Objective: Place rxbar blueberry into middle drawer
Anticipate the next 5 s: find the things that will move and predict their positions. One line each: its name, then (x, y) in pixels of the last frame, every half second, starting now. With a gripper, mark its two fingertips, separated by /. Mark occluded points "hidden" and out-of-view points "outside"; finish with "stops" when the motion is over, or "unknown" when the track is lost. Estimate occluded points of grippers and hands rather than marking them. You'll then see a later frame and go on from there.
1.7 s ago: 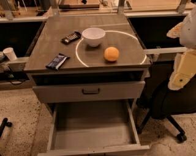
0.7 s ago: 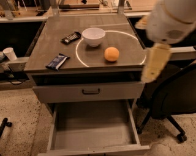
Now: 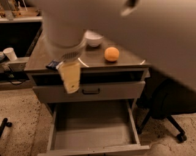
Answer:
blue snack bar: (58, 62) hidden hidden (58, 62) (58, 62) (58, 62) (58, 62) (58, 62) (58, 62) (57, 64) (57, 66)
robot gripper with yellow fingers: (51, 30)/(70, 92) (46, 33)/(68, 97) (48, 36)/(71, 93) (53, 39)/(75, 87) (56, 41)/(78, 85) (57, 41)/(78, 82) (57, 44)/(78, 82) (55, 48)/(74, 83) (52, 53)/(68, 83) (51, 57)/(63, 78) (51, 61)/(58, 74)

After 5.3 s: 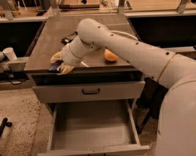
blue snack bar: (57, 66) (53, 70) (58, 77) (63, 81) (71, 88) (86, 111) (91, 119) (96, 117) (98, 117) (96, 118) (93, 119)
robot gripper with yellow fingers: (51, 61)/(58, 74) (48, 66)/(52, 75) (53, 73)/(58, 82) (59, 75)/(64, 85) (66, 83)/(71, 93) (82, 106)/(85, 115) (86, 114)/(89, 123) (92, 113)/(93, 119) (95, 114)/(95, 120) (93, 115)/(93, 121) (91, 117)/(91, 122)

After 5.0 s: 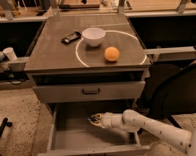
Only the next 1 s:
blue snack bar: (93, 119) (93, 121) (92, 125)
robot gripper with yellow fingers: (91, 117)/(91, 122) (91, 116)/(90, 124) (91, 112)/(89, 129)

